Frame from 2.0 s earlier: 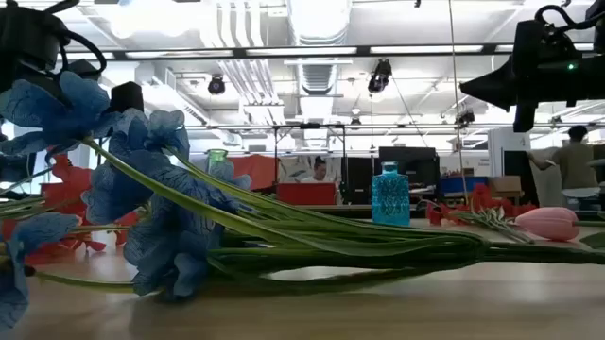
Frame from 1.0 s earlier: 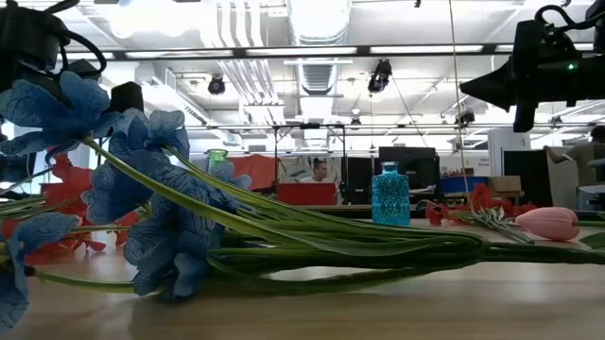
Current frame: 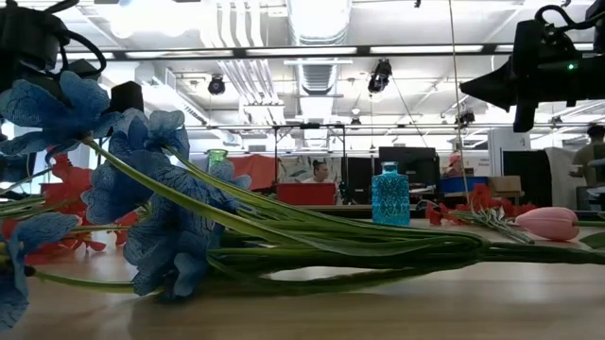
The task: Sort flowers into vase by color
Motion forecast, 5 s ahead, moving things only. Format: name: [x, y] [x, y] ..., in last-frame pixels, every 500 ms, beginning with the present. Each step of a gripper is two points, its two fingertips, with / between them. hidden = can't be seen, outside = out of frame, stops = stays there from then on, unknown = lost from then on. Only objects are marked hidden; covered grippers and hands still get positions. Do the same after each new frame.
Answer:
red flower bunch: [478, 211] [478, 211] [478, 211] [478, 211] [478, 211] [478, 211] [478, 211] [479, 211] [479, 213] [469, 197] [442, 124]
pink tulip: [563, 228] [563, 228] [563, 228] [563, 228] [563, 228] [563, 228] [563, 228] [563, 228] [569, 226] [589, 221] [589, 223]
robot's left gripper: [134, 128]/[134, 128] [177, 79]/[177, 79] [194, 48]/[194, 48] [194, 79]/[194, 79] [216, 64]/[216, 64] [223, 52]/[223, 52] [224, 45]/[224, 45] [222, 58]/[222, 58] [220, 73]/[220, 73] stops
robot's right gripper: [459, 95]/[459, 95] [457, 92]/[457, 93] [458, 112]/[458, 112] [455, 86]/[455, 86] [452, 102]/[452, 102] [498, 157]/[499, 158] [509, 172]/[534, 182] [479, 204]/[516, 211] [502, 239]/[524, 238] [496, 222]/[498, 222] [454, 144]/[456, 144]

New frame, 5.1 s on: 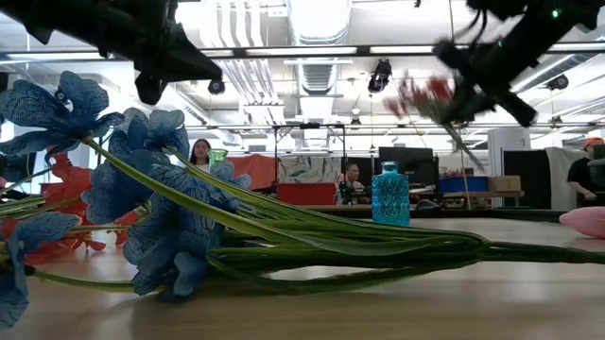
red flower bunch: [437, 110] [376, 84] [315, 59] [254, 33] [245, 39] [235, 45] [229, 53] [232, 70] [234, 80] stops
robot's left gripper: [221, 73]/[221, 73] [232, 21]/[232, 21] [205, 28]/[205, 28] [176, 36]/[176, 36] [168, 39]/[168, 39] [168, 41]/[168, 41] stops
robot's right gripper: [438, 121]/[440, 122] [367, 11]/[367, 12] [303, 14]/[303, 15] [255, 28]/[256, 29] [236, 49]/[237, 49] [231, 61]/[232, 61] [228, 64]/[232, 66] [221, 78]/[233, 84] [216, 93]/[238, 105] [228, 93]/[251, 106] [253, 86]/[274, 103]

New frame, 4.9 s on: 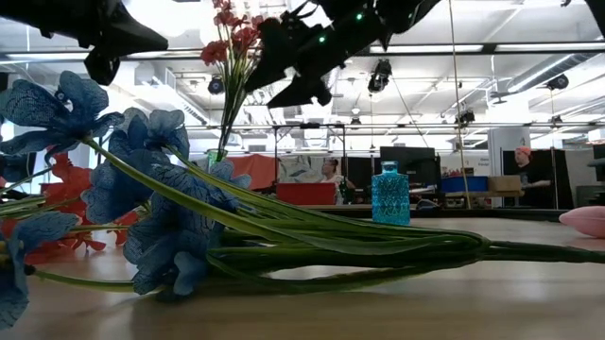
pink tulip: [589, 223] [589, 223] [589, 223] [589, 223] [589, 223] [589, 223] [589, 223] [589, 223] [589, 223] [585, 211] [568, 150]
robot's left gripper: [168, 46]/[168, 46] [169, 42]/[169, 42] [171, 42]/[171, 42] [172, 52]/[172, 52] [113, 106]/[113, 106] [109, 127]/[109, 127] [119, 109]/[119, 109] stops
robot's right gripper: [246, 89]/[268, 105] [282, 74]/[303, 97] [333, 59]/[335, 89] [461, 60]/[428, 95] [467, 48]/[427, 87] [582, 85]/[575, 97] outside outside outside outside outside

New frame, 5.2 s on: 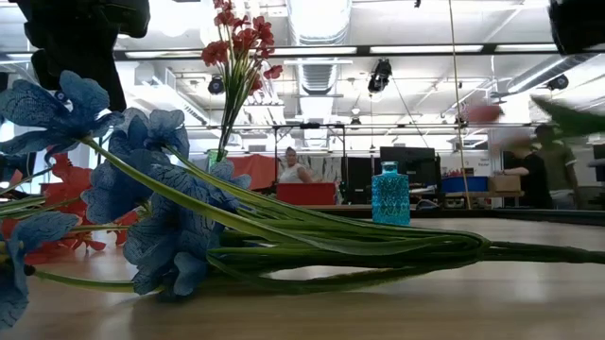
pink tulip: [560, 121] [497, 57] [430, 20] [380, 52] [397, 70] [399, 89] [398, 105] [400, 114] [402, 116] [406, 119] [408, 118]
robot's left gripper: [122, 111]/[122, 111] [125, 111]/[125, 111] [130, 110]/[130, 110] [131, 110]/[131, 110] [131, 110]/[131, 110] [131, 110]/[131, 110] [131, 110]/[131, 110] [128, 111]/[128, 111] [62, 125]/[62, 125] [34, 115]/[34, 115] outside
robot's right gripper: outside [458, 3]/[458, 3] [369, 5]/[369, 5] [374, 41]/[374, 41] [396, 60]/[397, 60] [394, 84]/[394, 84] [391, 96]/[391, 97] [394, 115]/[405, 121] [409, 127]/[425, 146] [413, 112]/[425, 140] [445, 89]/[451, 136]

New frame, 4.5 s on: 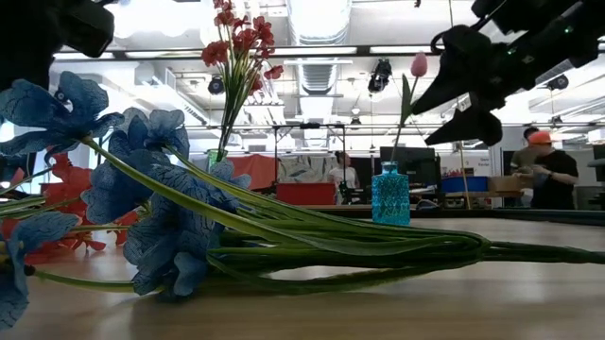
robot's left gripper: [35, 117]/[35, 117] outside outside outside outside outside outside outside outside outside outside
robot's right gripper: [412, 112]/[425, 141] [441, 90]/[448, 135] [495, 48]/[475, 116] outside/[589, 174] outside/[493, 196] [467, 177]/[421, 182] [476, 176]/[425, 184] [507, 91]/[435, 135] outside outside outside

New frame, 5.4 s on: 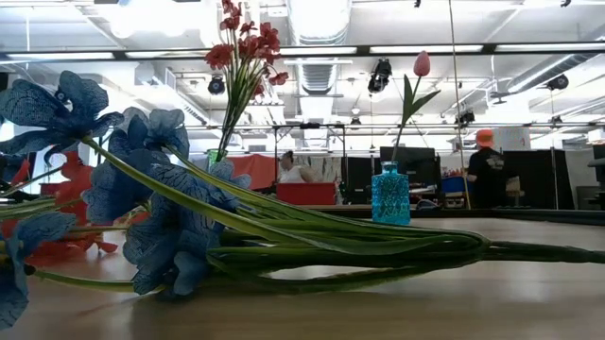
red flower bunch: [61, 210] [55, 186] hidden hidden hidden hidden hidden [188, 27] [200, 50] [210, 74] [214, 87]
robot's left gripper: outside outside outside outside outside outside outside [195, 27]/[195, 27] [209, 69]/[209, 69] [217, 82]/[217, 82] [223, 102]/[224, 101]
robot's right gripper: outside outside outside outside outside outside outside outside/[357, 21] [373, 0]/[363, 32] [376, 3]/[367, 37] [376, 3]/[367, 37]

